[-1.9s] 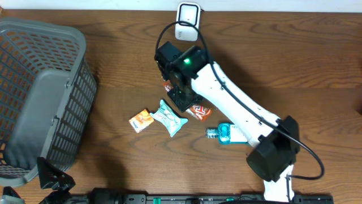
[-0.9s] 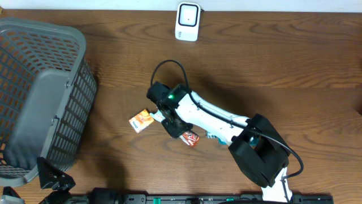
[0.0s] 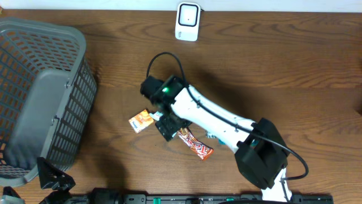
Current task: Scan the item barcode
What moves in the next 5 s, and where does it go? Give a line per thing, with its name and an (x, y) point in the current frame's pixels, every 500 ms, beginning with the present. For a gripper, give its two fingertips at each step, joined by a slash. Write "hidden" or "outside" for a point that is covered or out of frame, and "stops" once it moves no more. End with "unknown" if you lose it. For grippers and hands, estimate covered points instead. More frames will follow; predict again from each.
red candy bar: (193, 142) (193, 138) (194, 135) (203, 141) (180, 148) (170, 142) (166, 132) (164, 110) (170, 46) (176, 8) (181, 7)
light teal packet: (169, 118) (169, 118) (169, 117) (169, 117) (161, 115) stops
robot's left gripper: (7, 186)/(39, 158) (8, 185)/(40, 158) (10, 182)/(42, 156) (10, 182)/(42, 156) (10, 182)/(42, 156) (10, 182)/(42, 156) (10, 182)/(42, 156) (10, 182)/(43, 156) (10, 182)/(43, 156) (10, 183)/(42, 157) outside/(28, 162)
robot's right gripper: (171, 134)/(193, 117) (179, 142)/(196, 128) (179, 134)/(191, 124) (197, 136)/(197, 136) (168, 147)/(168, 147) (161, 130)/(161, 130) (154, 124)/(154, 124) (156, 103)/(156, 103) (163, 31)/(163, 31) (171, 9)/(171, 9) (179, 1)/(179, 1)

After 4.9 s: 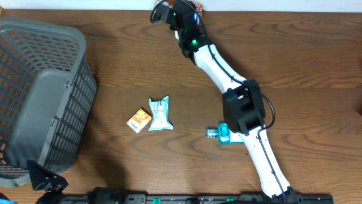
red candy bar: (181, 6) (181, 11) hidden hidden hidden (352, 92) stops
light teal packet: (160, 114) (160, 114) (160, 114) (160, 114) (160, 114) (160, 114) (160, 114) (160, 114) (163, 114) (169, 115) (171, 113)
robot's left gripper: outside/(29, 162) outside/(28, 162) outside/(28, 162) outside/(30, 162) outside/(28, 164) outside/(18, 169) outside/(9, 178) stops
robot's right gripper: (179, 1)/(179, 1) (180, 14)/(180, 14) (261, 23)/(261, 23) (344, 70)/(344, 70) (325, 65)/(357, 65) (265, 45)/(294, 48) (179, 80)/(205, 77) (150, 109)/(169, 100) (160, 114)/(163, 112) (166, 117)/(167, 117) (166, 110)/(166, 110)

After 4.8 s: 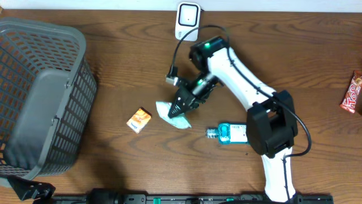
light teal packet: (173, 115) (168, 109) (169, 90) (173, 57) (179, 17) (182, 7) (216, 18) (269, 38) (309, 69) (330, 92) (334, 96)
robot's right gripper: (171, 117)/(171, 117) (163, 106)/(163, 106) (164, 103)/(164, 103) (171, 51)/(171, 51) (178, 0)/(178, 0) (180, 2)/(180, 2) (203, 11)/(203, 11) (276, 35)/(276, 35) (315, 67)/(315, 67) (331, 91)/(331, 91) (322, 88)/(349, 96)

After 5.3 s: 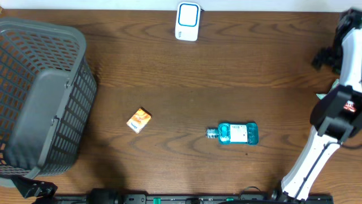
blue mouthwash bottle: (234, 134) (234, 134) (234, 134) (234, 134) (234, 134) (233, 132) (225, 120) (212, 106) (216, 107) (217, 107) (219, 107)
robot's right gripper: (322, 68)/(349, 80) (269, 52)/(300, 63) (229, 82)/(256, 97) (244, 106)/(270, 127) (226, 113)/(242, 136) (222, 124)/(235, 144) (216, 115)/(228, 126) (199, 108)/(221, 111) (209, 101)/(235, 103) (209, 104)/(233, 104) (216, 105)/(226, 105)

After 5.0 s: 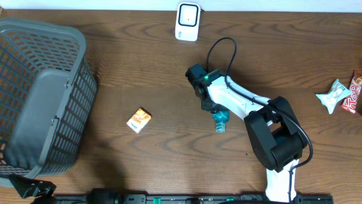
blue mouthwash bottle: (219, 107) (212, 106) (205, 106) (205, 106) (205, 106) (205, 104) (209, 94) (213, 84) (206, 89) (200, 92) (200, 92)
robot's right gripper: (216, 105)/(226, 105) (200, 104)/(208, 105) (193, 96)/(210, 107) (197, 99)/(218, 113) (190, 106)/(211, 113) (199, 112)/(207, 115) (217, 115)/(224, 116) (210, 91)/(217, 90) (203, 105)/(210, 91) (189, 106)/(204, 83) (207, 97)/(219, 79)

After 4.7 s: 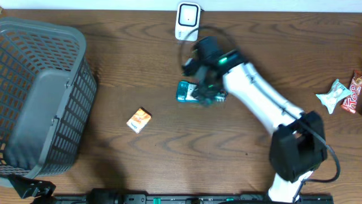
blue mouthwash bottle: (200, 92) (200, 92) (199, 92) (179, 71) (164, 55) (164, 55) (165, 55) (170, 72) (173, 95) (172, 101) (172, 101)
robot's right gripper: (199, 98)/(214, 77) (204, 97)/(214, 77) (204, 100)/(210, 88) (205, 98)/(211, 84) (189, 77)/(202, 64) (167, 35)/(167, 35) (153, 39)/(153, 39) (171, 56)/(171, 56) (168, 87)/(173, 84) (167, 92)/(196, 95) (141, 81)/(147, 84)

